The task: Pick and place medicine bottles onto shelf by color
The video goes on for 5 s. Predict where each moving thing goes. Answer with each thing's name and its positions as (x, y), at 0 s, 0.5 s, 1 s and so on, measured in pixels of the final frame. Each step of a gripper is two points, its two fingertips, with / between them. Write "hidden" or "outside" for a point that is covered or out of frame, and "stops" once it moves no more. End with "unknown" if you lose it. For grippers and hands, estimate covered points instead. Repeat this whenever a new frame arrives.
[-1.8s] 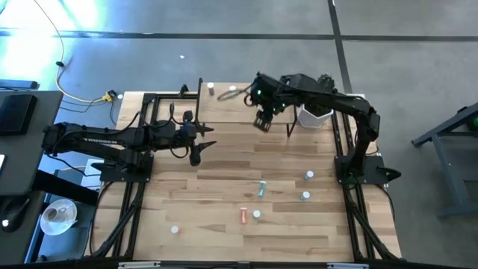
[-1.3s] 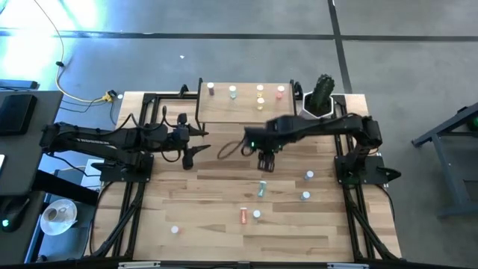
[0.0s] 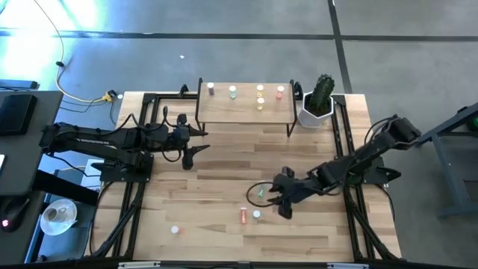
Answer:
teal bottle with white cap: (256, 216) (256, 216) (256, 216) (256, 216) (256, 216) (256, 215) (256, 214) (254, 209) (246, 185) (236, 162) (231, 150)
robot's left gripper: (209, 134)/(210, 145) (208, 132)/(210, 142) (207, 130)/(210, 140) (207, 130)/(210, 140) (207, 130)/(210, 140) (207, 130)/(210, 140) (207, 130)/(210, 140) (205, 137)/(208, 147) (206, 146)/(205, 156) (212, 134)/(211, 145) (224, 131)/(223, 141)
robot's right gripper: (268, 200)/(269, 193) (271, 206)/(272, 199) (267, 212)/(268, 204) (264, 218)/(264, 210) (260, 217)/(260, 210) (255, 220)/(254, 212) (255, 217)/(255, 211) (252, 213)/(252, 210) (241, 187)/(242, 185) (233, 168)/(234, 165) (231, 152)/(232, 150)

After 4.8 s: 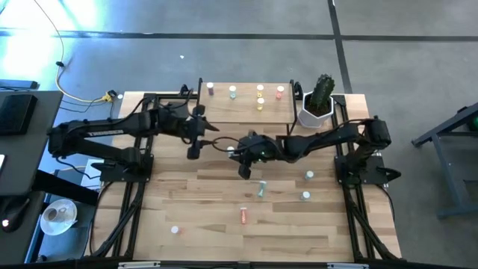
teal bottle with white cap: (231, 152) (232, 146) (233, 142) (232, 142) (232, 142) (232, 142) (232, 140) (232, 127) (232, 108) (232, 103) (232, 104)
robot's left gripper: (219, 131)/(218, 142) (230, 133)/(228, 143) (233, 134)/(232, 144) (235, 134)/(234, 144) (235, 138)/(234, 145) (234, 139)/(234, 145) (234, 138)/(234, 143) (237, 127)/(237, 133) (235, 99)/(236, 105) stops
robot's right gripper: (230, 157)/(231, 155) (233, 148)/(234, 146) (233, 147)/(234, 145) (232, 146)/(233, 144) (232, 147)/(233, 144) (231, 147)/(233, 145) (231, 149)/(234, 143) (240, 134)/(243, 127) (249, 122)/(253, 114) stops

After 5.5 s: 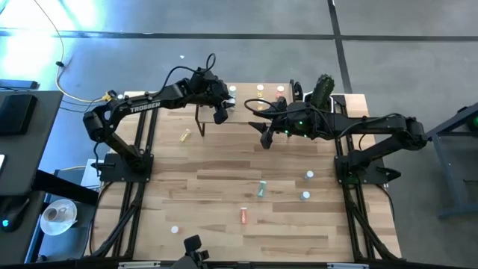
robot's left gripper: (232, 100)/(234, 105) (232, 100)/(234, 105) (232, 99)/(234, 106) (230, 94)/(233, 103) (218, 92)/(220, 101) (214, 116)/(215, 124) (218, 130)/(218, 139) stops
robot's right gripper: (249, 122)/(253, 114) (249, 122)/(253, 114) (249, 122)/(253, 114) (251, 122)/(254, 114) (265, 135)/(269, 128) (280, 153)/(284, 146) (290, 174)/(295, 168) (298, 194)/(302, 187) (308, 203)/(311, 196) (307, 205)/(310, 198) (303, 204)/(307, 197)

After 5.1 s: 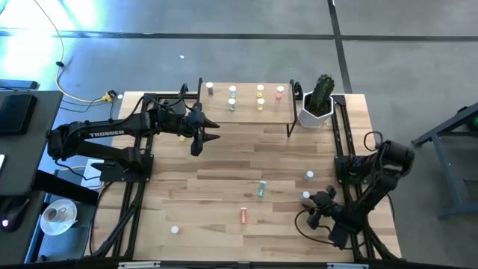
blue bottle with white cap: (305, 197) (305, 197) (304, 197) (288, 197) (266, 189) hidden (232, 149) (230, 144) stops
robot's left gripper: (219, 127)/(220, 136) (219, 127)/(220, 136) (219, 128)/(220, 136) (215, 133)/(215, 141) (213, 135)/(212, 144) (212, 136)/(212, 145) (219, 138)/(217, 148) (227, 139)/(226, 148) (233, 137)/(232, 147) stops
robot's right gripper: (302, 203)/(306, 197) (299, 198)/(303, 192) (300, 197)/(302, 195) (285, 198)/(288, 196) (263, 193)/(265, 190) (249, 177)/(251, 173) (236, 161)/(237, 157) (230, 149)/(231, 145) stops

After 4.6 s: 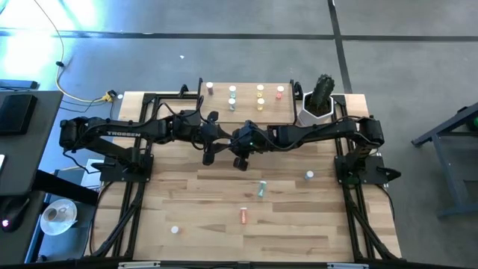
blue bottle with white cap: (230, 143) (230, 143) (227, 137) (220, 121) (212, 105) stops
robot's left gripper: (234, 139)/(233, 146) (234, 140)/(233, 146) (230, 133)/(230, 139) (221, 113)/(222, 119) (212, 99)/(214, 104) (210, 98)/(213, 102) (211, 98)/(213, 103) (209, 100)/(212, 105) (210, 94)/(214, 101) (200, 87)/(205, 95) (201, 101)/(204, 110)
robot's right gripper: (230, 148)/(231, 145) (229, 149)/(231, 144) (233, 148)/(236, 139) (231, 133)/(234, 123) (231, 128)/(235, 118) (232, 126)/(235, 116) (232, 126)/(235, 116) (233, 127)/(236, 116) (233, 127)/(236, 117) (238, 129)/(242, 119) (248, 150)/(253, 141)

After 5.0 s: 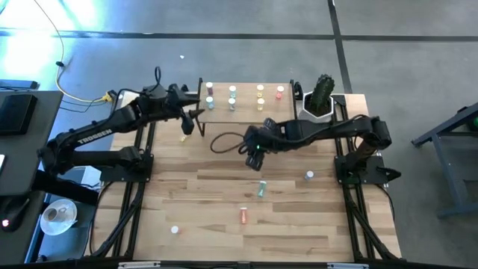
robot's left gripper: (201, 101)/(204, 110) (208, 126)/(210, 135) (200, 162)/(200, 171) (187, 185)/(185, 194) (179, 195)/(177, 204) (173, 204)/(170, 214) (171, 213)/(168, 223) (169, 216)/(167, 227) (173, 226)/(171, 236) (177, 225)/(176, 235) (179, 227)/(179, 234)
robot's right gripper: (248, 150)/(253, 141) (255, 173)/(261, 165) (254, 178)/(259, 170) (251, 174)/(257, 167) (248, 174)/(254, 167) stops

